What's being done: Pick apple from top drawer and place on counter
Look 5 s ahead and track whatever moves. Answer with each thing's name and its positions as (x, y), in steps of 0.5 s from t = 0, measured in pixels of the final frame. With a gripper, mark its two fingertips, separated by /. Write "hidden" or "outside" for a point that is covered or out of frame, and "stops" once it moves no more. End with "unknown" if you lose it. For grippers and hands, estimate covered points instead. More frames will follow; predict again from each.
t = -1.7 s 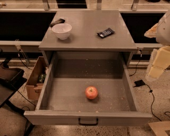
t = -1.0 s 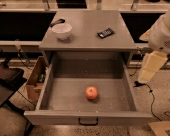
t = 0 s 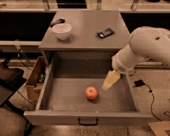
red apple: (91, 93) (91, 93) (91, 93) (91, 93) (91, 93) (91, 92) (91, 92) (91, 87) (90, 70) (87, 48) (84, 30)
robot gripper: (104, 88)/(112, 58) (94, 96)/(105, 70) (90, 99)/(101, 75) (88, 101)/(99, 77) (85, 100)/(92, 83) (85, 98)/(91, 85) (85, 97)/(91, 85) (85, 92)/(90, 79) (83, 76)/(90, 64) (80, 54)/(86, 42) (76, 33)/(82, 25)

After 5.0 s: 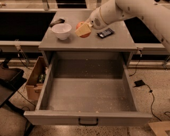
red apple: (84, 30) (87, 12) (88, 8) (87, 11) (87, 15) (88, 20) (88, 24) (88, 27) stops
robot gripper: (76, 33)/(82, 25) (79, 15)/(86, 8) (79, 10)/(87, 5) (79, 12)/(87, 8) (79, 15)/(88, 12) (80, 19)/(89, 16) (81, 22)/(90, 20) (81, 25)/(91, 24) (81, 25)/(91, 24) (81, 25)/(91, 23) (79, 25)/(94, 21)

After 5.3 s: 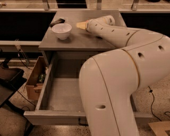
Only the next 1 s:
robot gripper: (77, 25)/(98, 19) (78, 21)/(99, 15) (82, 10)/(104, 4)

